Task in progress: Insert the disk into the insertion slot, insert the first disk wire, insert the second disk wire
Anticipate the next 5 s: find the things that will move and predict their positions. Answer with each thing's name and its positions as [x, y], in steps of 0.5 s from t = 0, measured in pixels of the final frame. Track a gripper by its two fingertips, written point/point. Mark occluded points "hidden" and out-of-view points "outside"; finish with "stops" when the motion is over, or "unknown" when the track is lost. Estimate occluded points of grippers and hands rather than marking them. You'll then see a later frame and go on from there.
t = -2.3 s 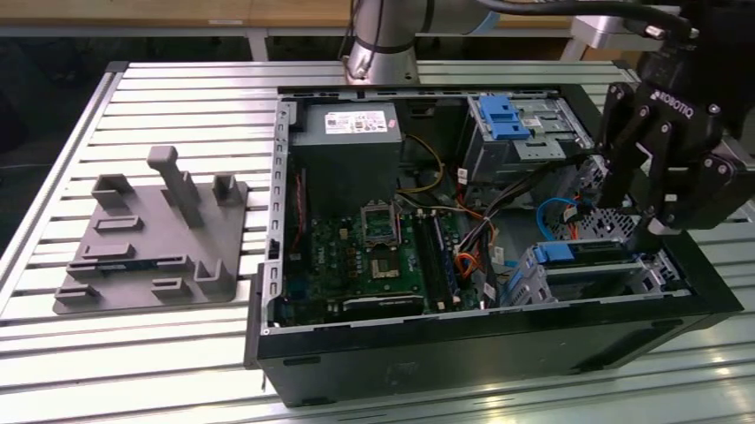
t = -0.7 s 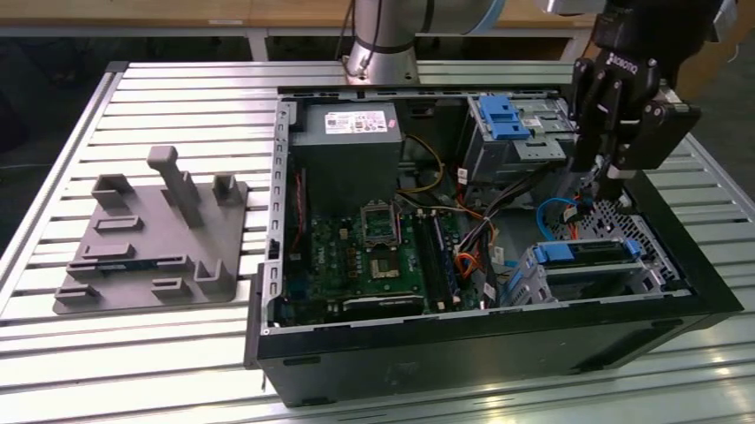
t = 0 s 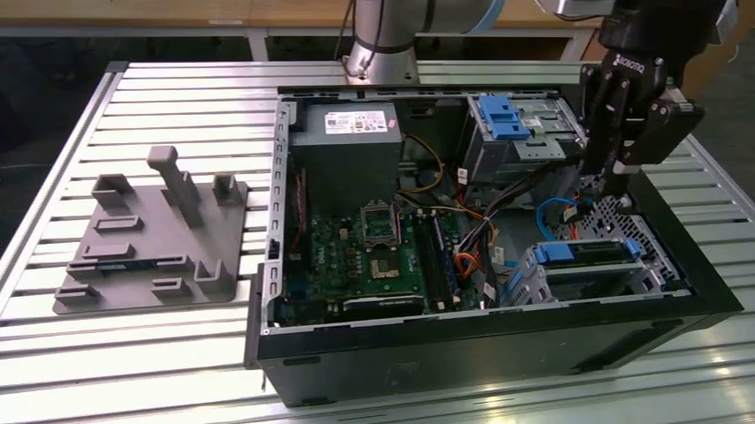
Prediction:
gripper: [588, 177]/[606, 195] [599, 179]/[618, 197] [591, 179]/[608, 196] [586, 176]/[603, 192] [587, 181]/[604, 197] [586, 183]/[602, 199] [586, 185]/[603, 201] [586, 186]/[603, 202] [586, 188]/[603, 204] [589, 193]/[603, 205] [590, 195]/[603, 206]

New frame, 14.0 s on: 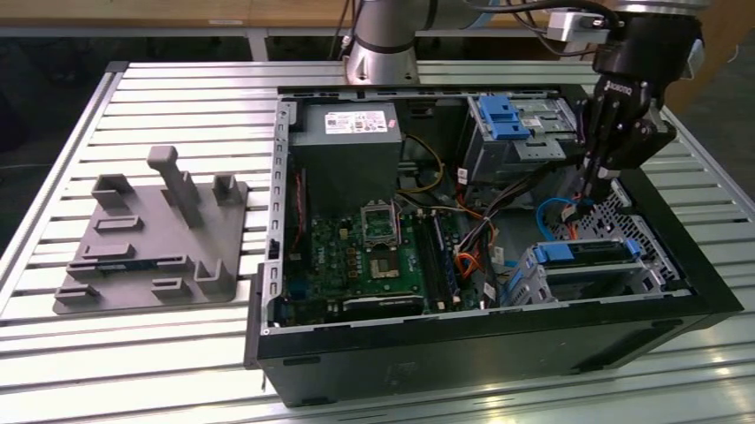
gripper: [589, 197]/[593, 200] [590, 195]/[593, 198] [593, 200]/[596, 203] [599, 211]/[602, 214] [604, 221]/[607, 225] [600, 220]/[603, 224] [593, 213]/[596, 217] [591, 210]/[593, 214] [594, 214]/[597, 218] stops

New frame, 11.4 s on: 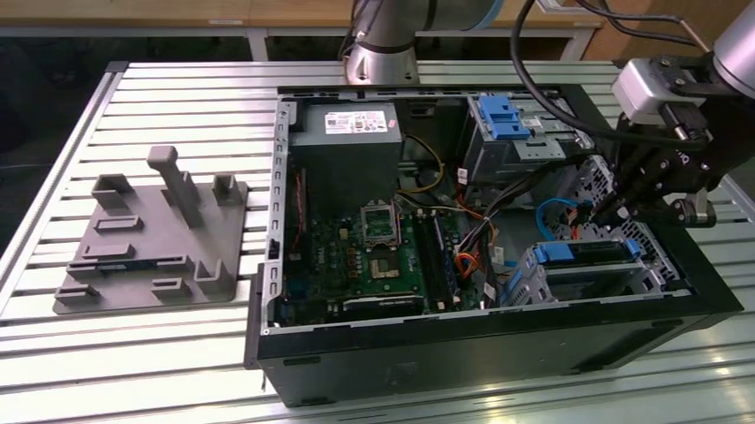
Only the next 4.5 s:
disk power cable with black connector: [578, 217] [578, 217] [578, 217] [579, 217] [582, 219] [587, 223] stops
gripper: [604, 219]/[606, 224] [604, 219]/[606, 225] [604, 220]/[606, 225] [604, 221]/[607, 226] [607, 225]/[610, 231] [609, 229]/[612, 235] stops

